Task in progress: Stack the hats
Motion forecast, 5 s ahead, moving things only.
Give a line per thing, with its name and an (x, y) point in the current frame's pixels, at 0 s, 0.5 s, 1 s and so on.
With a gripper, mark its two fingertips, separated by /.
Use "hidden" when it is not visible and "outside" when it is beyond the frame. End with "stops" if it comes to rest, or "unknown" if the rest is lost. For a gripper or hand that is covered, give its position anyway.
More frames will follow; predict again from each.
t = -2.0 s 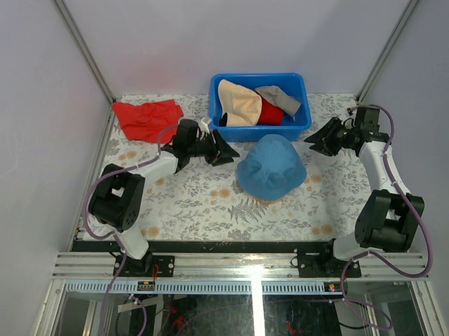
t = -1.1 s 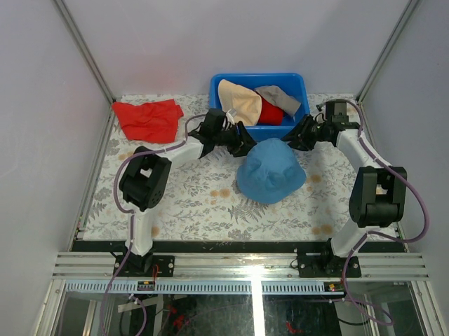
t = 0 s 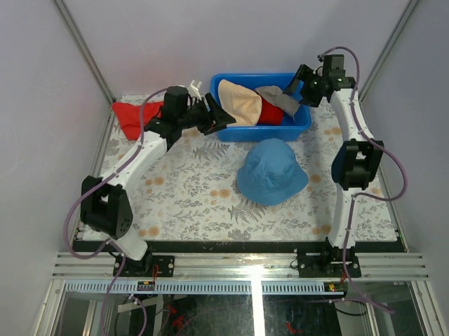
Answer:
gray bucket hat: (279, 100) (279, 100) (279, 100) (279, 100) (280, 96) (283, 95) (289, 108) (287, 112) hidden hidden hidden
robot's left gripper: (227, 125)/(234, 120) (208, 135)/(216, 129) (196, 145)/(205, 140) (189, 161)/(198, 155) (187, 164)/(197, 159) (190, 161)/(199, 155) (190, 165)/(198, 159) (191, 165)/(199, 159) (190, 166)/(198, 160) (189, 166)/(197, 161) (192, 162)/(201, 156)
robot's right gripper: (283, 93)/(299, 102) (266, 94)/(283, 99) (267, 97)/(286, 102) (276, 87)/(289, 91) (280, 94)/(280, 94) (280, 58)/(280, 58) (284, 110)/(284, 110) (282, 90)/(299, 91) (266, 107)/(284, 104) (283, 107)/(286, 107) (286, 88)/(286, 88)

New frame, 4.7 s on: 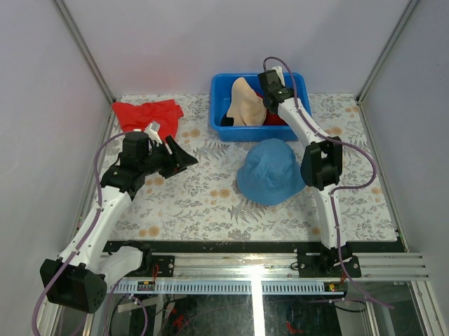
gray bucket hat: hidden (286, 74) (271, 86) (259, 94) (259, 91) (259, 88) (256, 92) (262, 99) (287, 118) (293, 136) (281, 146)
robot's left gripper: (189, 167)/(198, 161) (196, 154)/(204, 147) (228, 129)/(233, 120) (238, 114)/(241, 105) (239, 119)/(243, 110) (241, 120)/(246, 111) (247, 120)/(252, 110) (247, 113)/(247, 113) (261, 127)/(261, 127) (269, 135)/(269, 135) (250, 144)/(250, 144)
robot's right gripper: (284, 107)/(284, 107) (291, 68)/(291, 68) (287, 61)/(287, 61) (272, 76)/(272, 76) (272, 70)/(272, 70) (275, 64)/(275, 64) (272, 69)/(272, 69) (278, 76)/(278, 76) (308, 99)/(308, 99) (320, 128)/(320, 128) (311, 133)/(311, 133)

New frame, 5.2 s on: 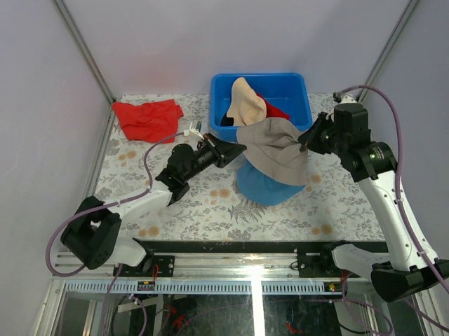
gray bucket hat: (275, 150) (266, 157) (265, 162) (266, 164) (264, 164) (265, 164) (265, 164) (265, 164) (266, 164) (266, 167) (267, 170)
robot's left gripper: (246, 145)/(246, 145) (236, 158)/(236, 158) (234, 169)/(234, 169) (236, 174)/(236, 174) (237, 174)/(237, 174) (237, 174)/(237, 174) (239, 171)/(239, 171) (239, 171)/(239, 171) (238, 172)/(238, 172) (239, 175)/(239, 175) (239, 180)/(239, 180)
robot's right gripper: (301, 138)/(301, 138) (288, 144)/(288, 144) (284, 145)/(303, 148) (306, 153)/(320, 161) (293, 157)/(299, 166) (300, 151)/(303, 162) (300, 149)/(301, 160) (297, 152)/(297, 163) (295, 154)/(295, 155) (295, 156)/(295, 156) (295, 164)/(295, 164)

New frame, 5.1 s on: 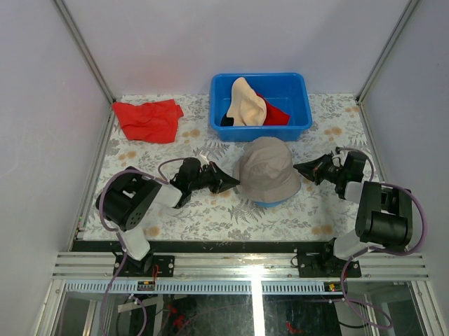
red bucket hat: (269, 112) (269, 112) (269, 112) (269, 112) (269, 112) (269, 112) (269, 112) (269, 112) (271, 106) (279, 76) (267, 70)
cream hat: (245, 105) (245, 105) (245, 105) (245, 105) (245, 105) (245, 105) (245, 105) (245, 105) (246, 105) (255, 108) (255, 108)
robot's left gripper: (239, 181)/(239, 181) (240, 181)/(240, 181) (236, 186)/(237, 184) (224, 175)/(228, 171) (203, 150)/(209, 145) (197, 150)/(202, 145) (189, 149)/(193, 143) (188, 152)/(191, 149) (189, 151)/(190, 149) (188, 140)/(191, 137) (195, 124)/(197, 117)
robot's right gripper: (295, 166)/(295, 166) (296, 169)/(296, 169) (300, 172)/(304, 178) (312, 136)/(317, 143) (296, 91)/(306, 98) (277, 95)/(291, 101) (274, 112)/(291, 116) (277, 116)/(282, 117) (279, 110)/(279, 110) (291, 65)/(291, 65) (283, 65)/(283, 65)

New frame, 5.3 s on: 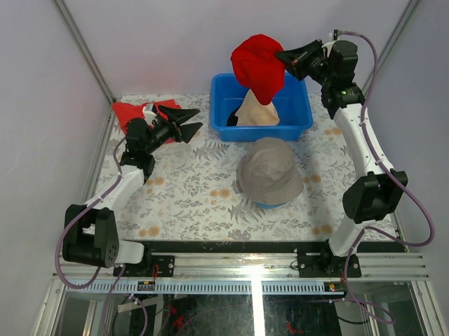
red bucket hat: (258, 67) (244, 60) (245, 51) (244, 59) (258, 82) (267, 114) (270, 142) (269, 159) (263, 162) (258, 160) (259, 158)
robot's left gripper: (203, 121)/(200, 111) (224, 109)/(216, 98) (237, 99)/(226, 90) (240, 88)/(231, 81) (231, 101)/(231, 101) (238, 121)/(238, 121) (242, 147)/(242, 147) (242, 164)/(242, 164) (238, 173)/(238, 173) (237, 171)/(237, 171) (239, 168)/(239, 168)
robot's right gripper: (275, 55)/(275, 55) (259, 40)/(259, 40) (265, 31)/(265, 31) (263, 40)/(263, 40) (279, 68)/(279, 68) (290, 114)/(290, 114) (293, 141)/(293, 141) (294, 159)/(304, 166) (302, 159)/(317, 171) (296, 149)/(303, 161) (292, 145)/(296, 157)

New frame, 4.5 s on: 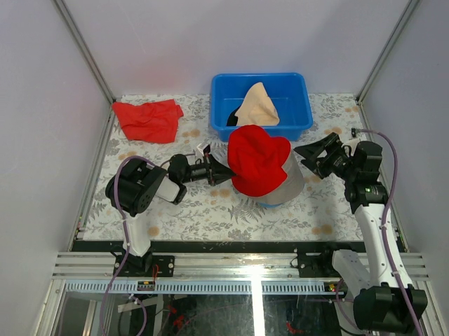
red bucket hat: (258, 160) (259, 158) (261, 157) (261, 157) (260, 159) (259, 158) (256, 156) (253, 157) (253, 156) (260, 160) (267, 167)
robot's right gripper: (296, 148)/(302, 160) (292, 145)/(296, 157) (289, 157)/(291, 171) (287, 162)/(286, 179) (282, 161)/(280, 176) (283, 154)/(281, 168) (285, 147)/(284, 158) (284, 148)/(284, 154) (283, 152)/(283, 152) (293, 152)/(293, 152) (296, 182)/(296, 182)

